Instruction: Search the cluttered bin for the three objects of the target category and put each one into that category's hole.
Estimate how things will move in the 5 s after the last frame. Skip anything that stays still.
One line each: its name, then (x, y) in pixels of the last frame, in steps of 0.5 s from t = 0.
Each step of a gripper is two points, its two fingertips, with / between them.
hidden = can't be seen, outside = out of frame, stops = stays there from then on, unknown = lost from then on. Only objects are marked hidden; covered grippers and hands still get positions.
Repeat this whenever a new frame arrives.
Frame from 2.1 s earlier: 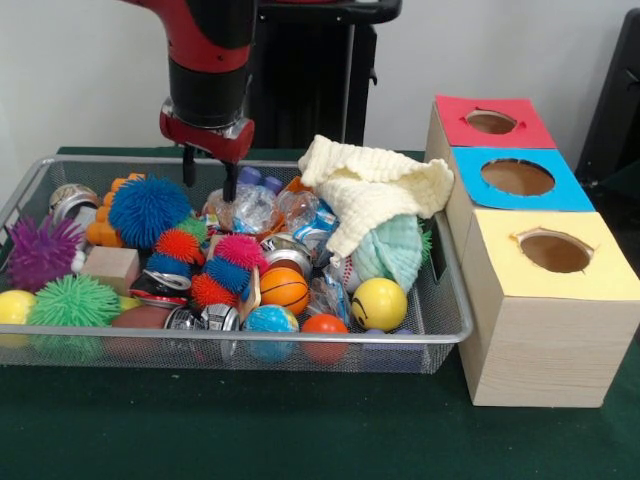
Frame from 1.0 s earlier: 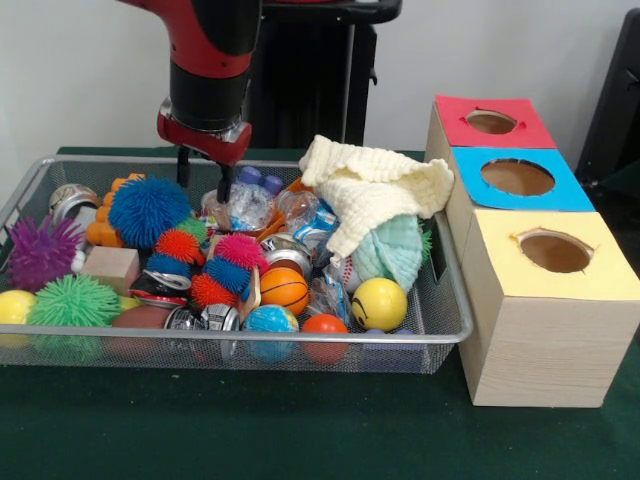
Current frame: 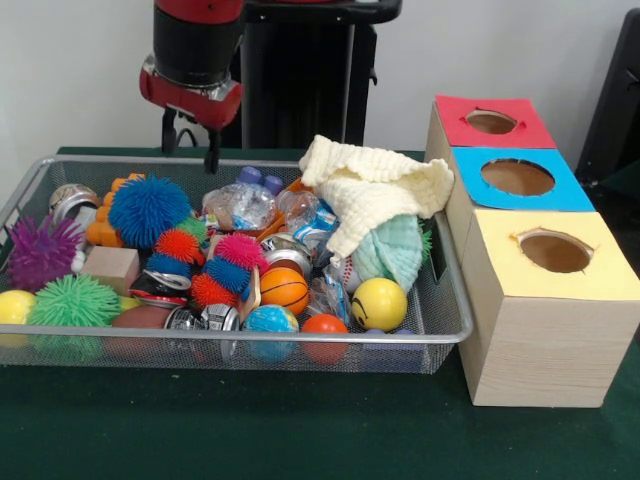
blue spiky ball: (149, 212) (149, 212) (147, 214) (142, 221) (137, 228) (128, 235) (123, 236) (124, 233) (139, 228) stops
wooden cube: (110, 272) (110, 272) (110, 272) (110, 272) (109, 272) (99, 273) (94, 274) (94, 274) (99, 272) stops
gripper: (199, 171)/(168, 159) (194, 172)/(164, 159) (206, 207)/(178, 196) (198, 224)/(169, 213) (196, 235)/(165, 224) (188, 255)/(156, 243) (174, 282)/(141, 270) (170, 275)/(138, 263) (179, 210)/(147, 198) (156, 185)/(125, 171) (129, 200)/(99, 186)

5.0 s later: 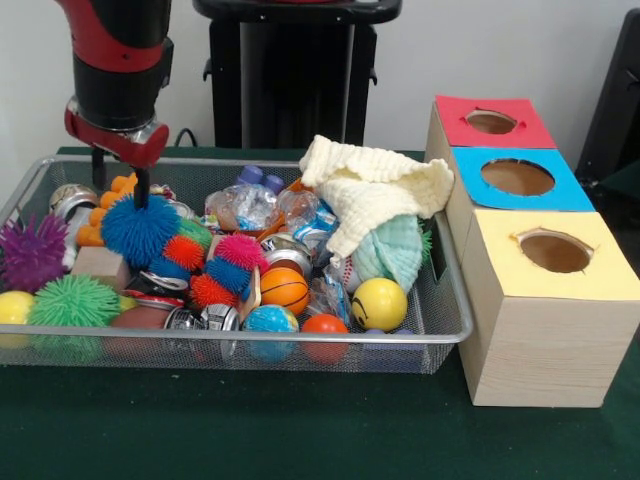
crumpled clear bottle: (243, 208) (243, 208) (243, 208) (243, 208) (245, 208) (260, 191) (281, 168) (282, 172) (269, 179) (256, 187) (254, 188)
blue spiky ball: (141, 229) (146, 230) (147, 231) (148, 232) (145, 231) (139, 231) (139, 231) (137, 231) (129, 233) (99, 241) (70, 237)
green, orange and blue spiky toy: (183, 252) (183, 252) (183, 252) (184, 254) (183, 254) (182, 253) (182, 253) (181, 253) (174, 254) (147, 256) (118, 263)
long orange building brick: (112, 211) (114, 213) (114, 213) (119, 213) (128, 209) (134, 205) (136, 204) (134, 204) (128, 204) (120, 207) (115, 207)
toy hamburger: (233, 214) (233, 214) (233, 214) (233, 214) (233, 214) (234, 213) (235, 212) (233, 214) (223, 218) (189, 231) (162, 248)
wooden cube: (100, 272) (100, 272) (100, 272) (100, 272) (100, 272) (100, 272) (100, 272) (100, 272) (98, 273) (83, 285) (68, 289)
gripper: (129, 203)/(99, 190) (144, 214)/(115, 201) (145, 215)/(117, 202) (142, 216)/(117, 203) (169, 208)/(146, 195) (223, 204)/(199, 193) (265, 207)/(241, 198) (264, 208)/(240, 198) (252, 213)/(225, 202) (211, 224)/(184, 212) (174, 243)/(145, 230)

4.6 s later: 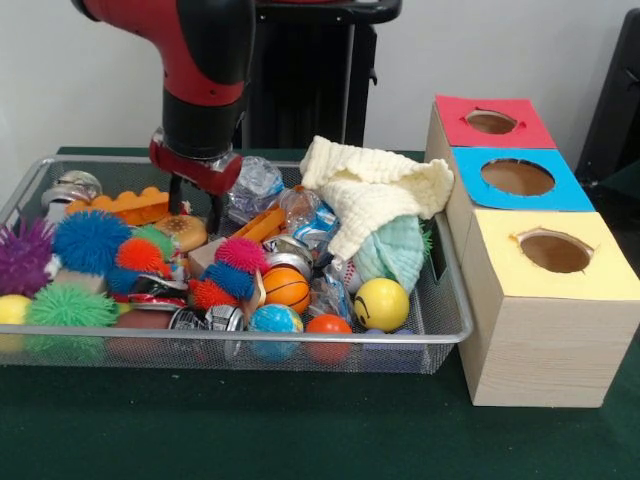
crushed bottle with blue label: (309, 218) (309, 218) (309, 218) (309, 218) (309, 218) (309, 218) (309, 218) (309, 218) (309, 221) (284, 205) (276, 213)
crumpled clear bottle: (254, 188) (254, 188) (254, 188) (260, 186) (279, 192) (275, 198) (273, 199) (273, 199) (273, 199) (242, 187) (242, 189)
mint green cloth: (389, 251) (389, 251) (389, 251) (389, 251) (389, 251) (389, 251) (389, 251) (389, 251) (389, 251) (386, 246) (383, 239)
blue spiky ball: (92, 243) (64, 235) (69, 233) (97, 241) (102, 243) stops
green, orange and blue spiky toy: (141, 257) (112, 265) (121, 258) (148, 256) (154, 256) stops
long orange building brick: (118, 208) (115, 207) (122, 205) (133, 200) stops
toy hamburger: (181, 234) (157, 251) (162, 237) (197, 227) (205, 226) stops
wooden cube: (79, 288) (65, 290) (73, 286) (83, 282) stops
gripper: (203, 228)/(176, 215) (170, 246)/(141, 233) (174, 237)/(146, 224) (217, 194)/(191, 183) (245, 190)/(220, 181) (263, 182)/(234, 174) (305, 144)/(271, 138) (321, 150)/(288, 144) (309, 204)/(280, 196) (336, 190)/(309, 182) (353, 186)/(326, 178)

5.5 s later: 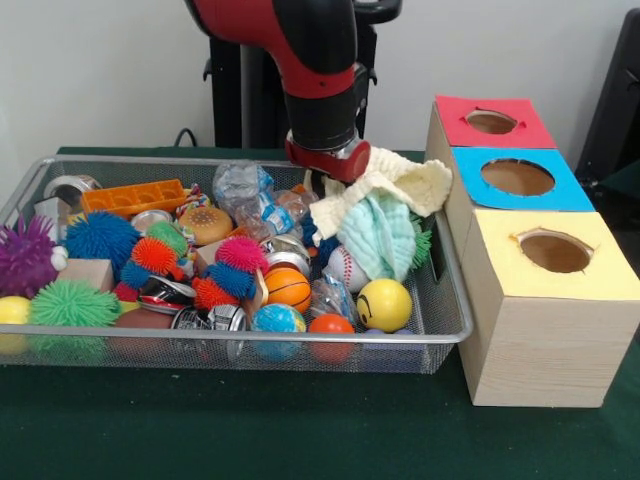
crushed bottle with blue label: (274, 214) (274, 212) (268, 212) (263, 215) (255, 219) (244, 222) (230, 224) (204, 219) (186, 220) (157, 222) (106, 202)
crumpled clear bottle: (242, 189) (244, 190) (240, 190) (230, 189) (216, 185) (209, 182) (203, 175) (182, 175) (165, 186) (148, 195) (151, 195)
cream cloth: (378, 187) (375, 189) (369, 190) (358, 191) (344, 194) (328, 197) (310, 195) (277, 196) (259, 198) (233, 203) (197, 224)
mint green cloth: (378, 235) (376, 235) (372, 235) (364, 232) (355, 231) (345, 229) (332, 224) (320, 222) (320, 217) (316, 213) (311, 218)
blue spiky ball: (102, 243) (102, 243) (102, 243) (98, 243) (93, 243) (89, 242) (88, 242) (85, 240) stops
green, orange and blue spiky toy: (154, 256) (154, 256) (153, 256) (148, 256) (145, 256) (145, 256) (144, 256) (137, 260) (133, 262) (131, 266) (132, 268)
long orange building brick: (133, 198) (133, 198) (133, 198) (132, 198) (127, 199) (125, 200) (124, 200) (117, 201) stops
long orange building brick: (270, 217) (268, 214) (260, 213) (249, 212) (235, 208) (221, 208) (196, 210) (157, 221) (136, 228) (120, 238) (107, 254)
toy hamburger: (205, 226) (205, 226) (202, 226) (197, 227) (189, 226) (183, 226) (178, 227) hidden hidden hidden hidden
mini basketball: (286, 291) (286, 291) (286, 291) (284, 291) (285, 290) (290, 286) (300, 287) (309, 289) stops
yellow smiley ball: (384, 305) (384, 305) (384, 305) (385, 305) (386, 305) (391, 302) (403, 297) stops
globe ball: (278, 332) (278, 332) (278, 332) (278, 332) (281, 330) (286, 327) (293, 328) (297, 330) (294, 332) stops
red-orange ball: (330, 338) (330, 338) (330, 338) (330, 338) (333, 338) (337, 338) (346, 338) stops
gripper: (346, 216)/(321, 207) (344, 222)/(317, 215) (334, 222)/(306, 216) (318, 226)/(289, 221) (303, 229)/(273, 224) (286, 231)/(256, 226) (259, 229)/(228, 222) (219, 234)/(187, 227) (207, 230)/(174, 222) (177, 234)/(141, 223) (121, 222)/(80, 208)

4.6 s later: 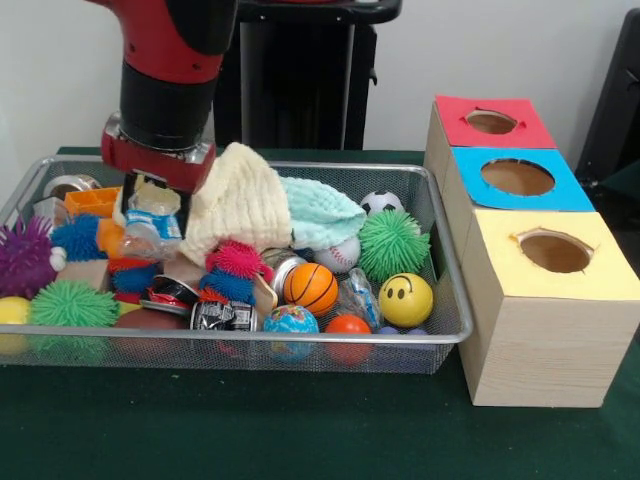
crushed bottle with blue label: (151, 222) (101, 200) (117, 182) (138, 202) (136, 221) (130, 219) (125, 201) (121, 156) (158, 124) (227, 107) (272, 109)
cream cloth: (229, 204) (194, 226) (190, 228) (190, 228) (186, 231) (179, 232) (174, 231) stops
mint green cloth: (315, 213) (311, 218) (311, 218) (311, 218) (309, 218) (305, 219) stops
long orange building brick: (120, 240) (105, 256) (112, 260) (112, 260) (114, 272) (110, 273) (111, 275) stops
gripper: (169, 234)/(133, 224) (117, 218)/(75, 203) (128, 199)/(86, 185) (152, 218)/(114, 205) (152, 245)/(117, 233) (130, 250)/(94, 238) (140, 229)/(106, 217) (138, 171)/(103, 157) (154, 143)/(119, 129) (248, 99)/(218, 91) (289, 107)/(260, 101)

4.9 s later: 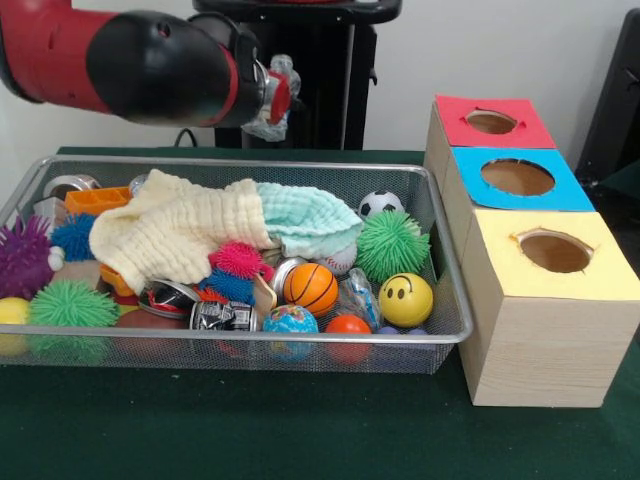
crushed bottle with blue label: (272, 99) (272, 196) (270, 209) (265, 212) (212, 230) (229, 225) (278, 229) (277, 230) (250, 233) (249, 254) (250, 262)
cream cloth: (174, 227) (166, 235) (164, 236) (164, 236) (151, 244) (157, 245) stops
mint green cloth: (305, 219) (300, 237) (301, 241) (300, 244) (248, 284) (280, 275) stops
mini basketball: (310, 289) (317, 289) (318, 289) (318, 289) (316, 291) (317, 291) (317, 291) (317, 291) (317, 290) (322, 285) (328, 281)
gripper: (288, 106)/(259, 99) (295, 224)/(267, 219) (292, 241)/(263, 236) (287, 242)/(257, 238) (232, 261)/(194, 259) (244, 258)/(200, 257) (298, 264)/(254, 262) (297, 265)/(253, 262) (260, 266)/(219, 262) (258, 284)/(219, 280) (260, 292)/(223, 289)

